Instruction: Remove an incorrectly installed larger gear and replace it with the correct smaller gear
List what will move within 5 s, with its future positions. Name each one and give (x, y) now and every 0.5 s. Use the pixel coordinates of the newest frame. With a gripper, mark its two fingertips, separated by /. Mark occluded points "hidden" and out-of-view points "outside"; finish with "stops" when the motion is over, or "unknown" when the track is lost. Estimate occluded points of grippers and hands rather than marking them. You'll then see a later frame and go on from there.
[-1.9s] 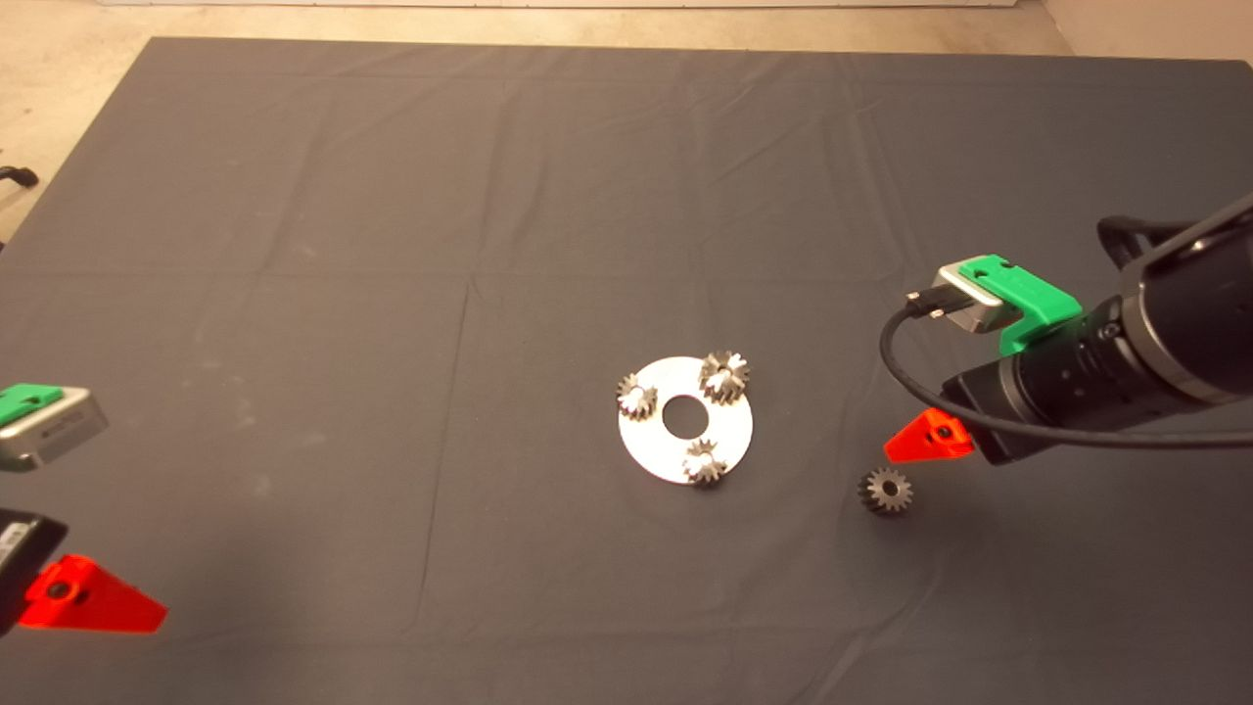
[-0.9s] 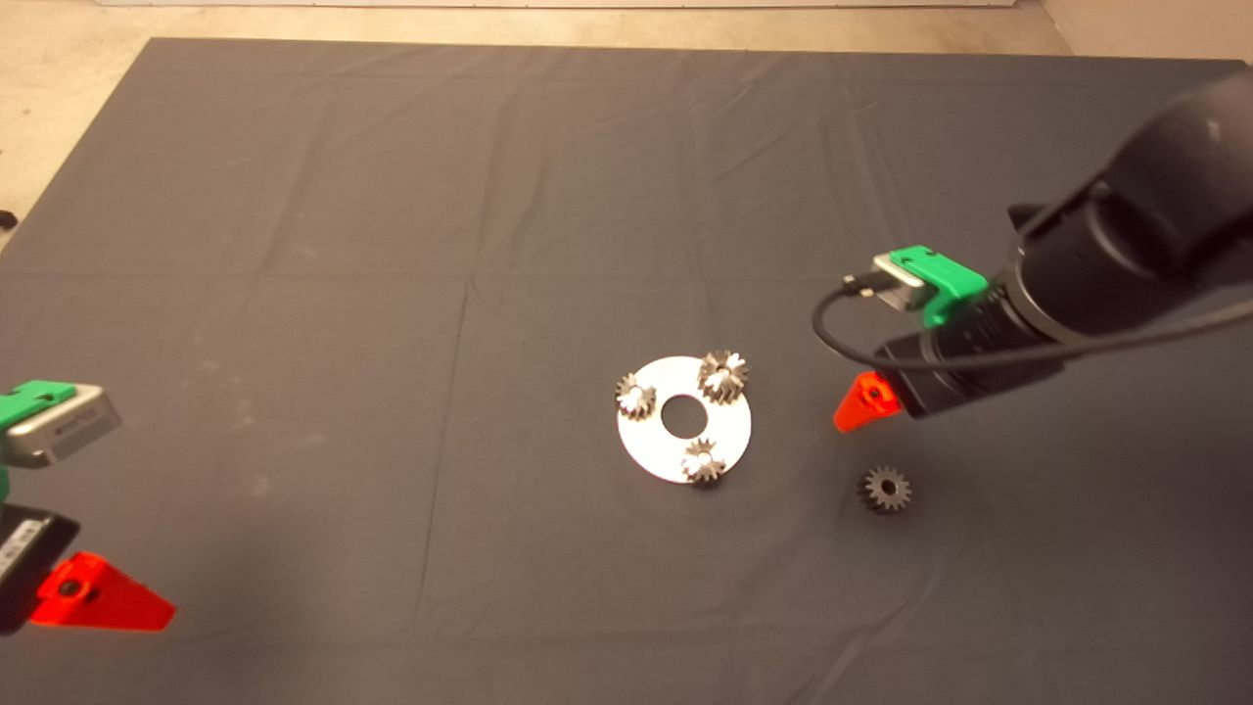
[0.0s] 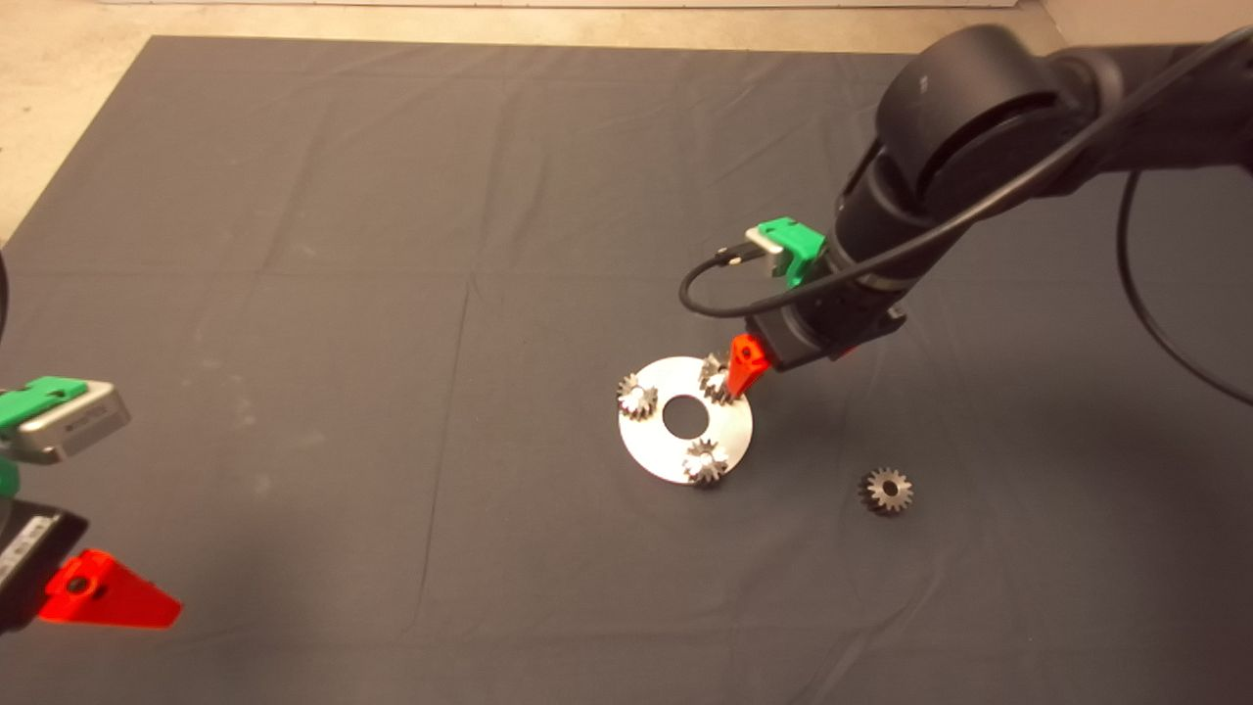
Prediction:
robot's right gripper: (745, 392)/(831, 362) (720, 429)/(802, 400) (723, 392)/(801, 366) (691, 377)/(767, 348) (684, 379)/(760, 350) (687, 409)/(762, 380) (701, 398)/(776, 371) (703, 393)/(777, 367) (697, 393)/(772, 367) stops

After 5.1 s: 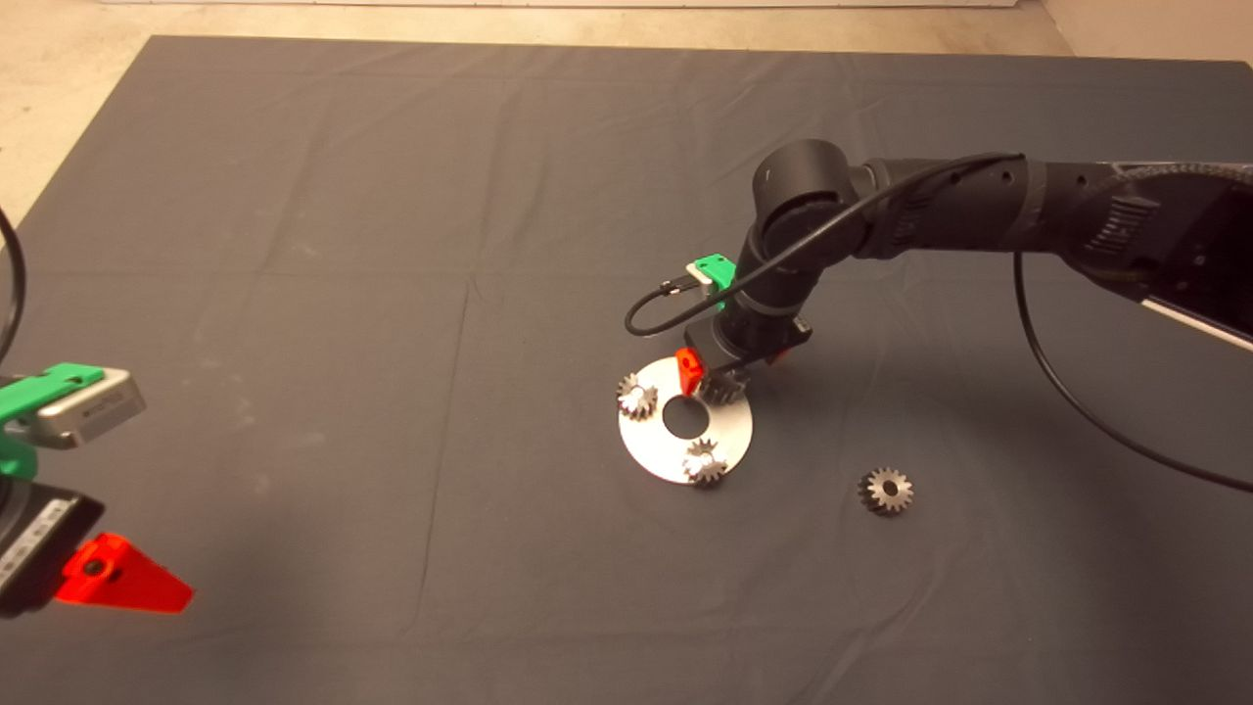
larger metal gear: (724, 378) (724, 378) (724, 378) (724, 378) (724, 378) (724, 378) (725, 373) (727, 337) (730, 302) (817, 318) (848, 323)
robot's right gripper: (692, 393)/(765, 367) (697, 395)/(759, 372) (700, 392)/(757, 372) (706, 390)/(751, 374) (704, 392)/(742, 377) (705, 391)/(741, 377) (705, 390)/(741, 377) (705, 366)/(740, 353) (714, 312)/(751, 299) (800, 334)/(838, 325) (834, 337)/(872, 329)

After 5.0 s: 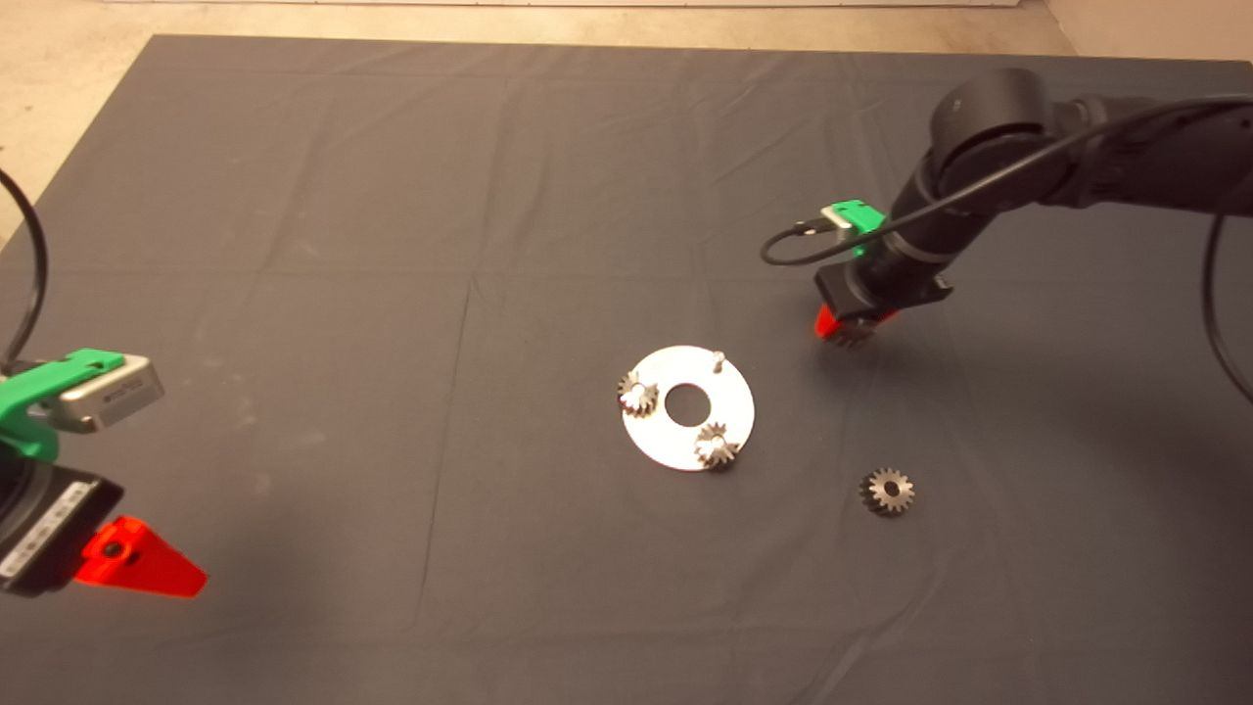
larger metal gear: (848, 323) (870, 338) (875, 342) (864, 344) (851, 346) stops
robot's left gripper: (70, 556)/(193, 579) (72, 555)/(195, 578) (72, 556)/(195, 580) (73, 556)/(195, 580) (72, 556)/(195, 580) (72, 559)/(195, 584) (70, 573)/(195, 599) (70, 582)/(194, 610) stops
robot's right gripper: (834, 337)/(872, 329) (858, 351)/(896, 344) (858, 355)/(897, 347) (855, 354)/(898, 346) (846, 367)/(892, 357) (849, 443)/(899, 431) (970, 507)/(1027, 497) (968, 505)/(1025, 494) (913, 464)/(968, 455) (911, 484)/(966, 475) (908, 553)/(960, 544)

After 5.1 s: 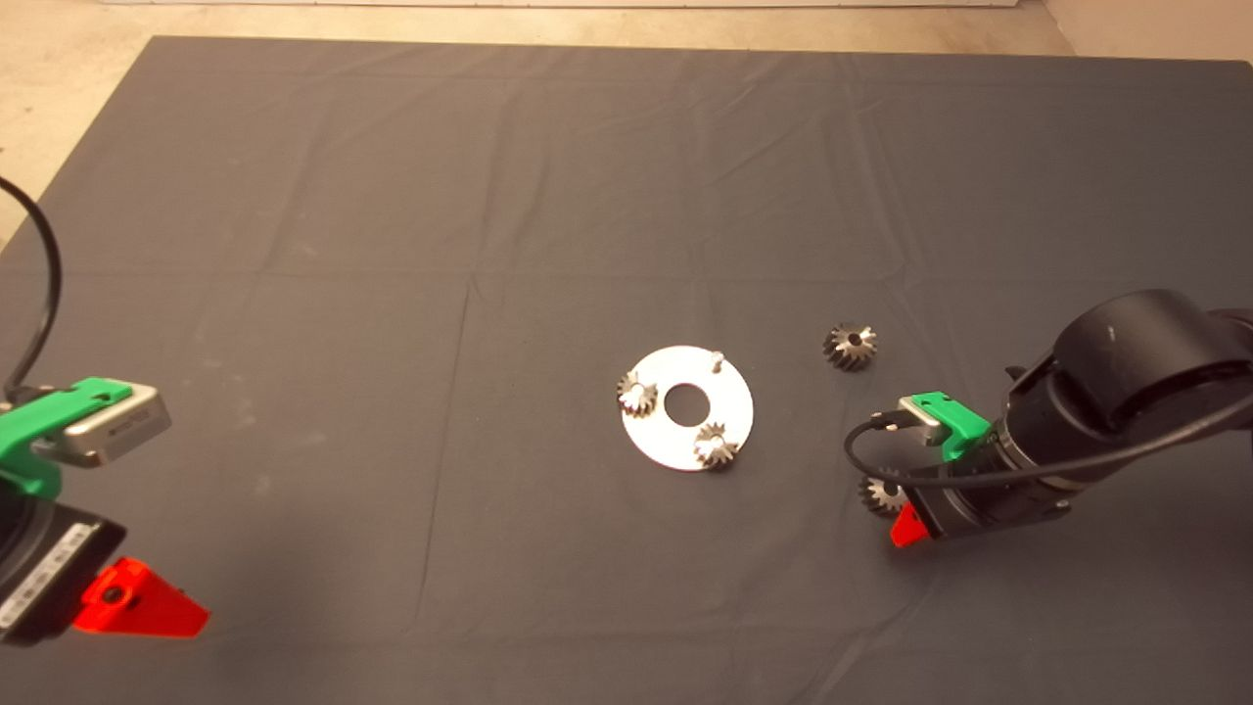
robot's right gripper: (906, 544)/(958, 535) (864, 510)/(913, 500) (857, 500)/(905, 488) (854, 478)/(902, 467) (870, 450)/(918, 439) (873, 453)/(922, 442) (888, 464)/(938, 453) (886, 486)/(935, 476) (886, 482)/(935, 472) (881, 501)/(930, 492) (875, 496)/(923, 487)

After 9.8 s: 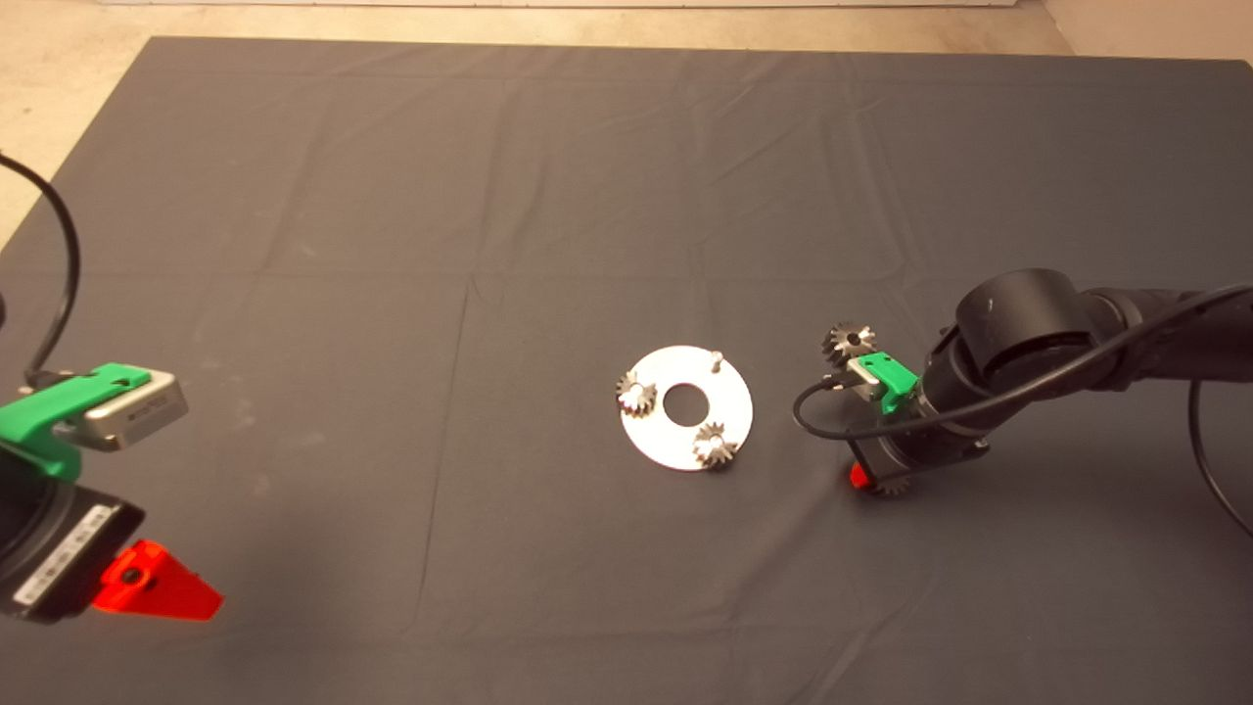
small metal gear: (887, 476) (883, 474) (879, 456) (883, 401) (867, 354) (802, 323) (758, 319) (730, 326) (718, 331) (717, 338) (722, 370)
robot's right gripper: (861, 481)/(895, 473) (860, 480)/(892, 472) (860, 470)/(890, 463) (863, 414)/(894, 407) (855, 353)/(888, 345) (778, 331)/(810, 323) (733, 315)/(764, 307) (699, 312)/(731, 305) (700, 339)/(731, 333) (699, 345)/(730, 339) (703, 377)/(733, 371)

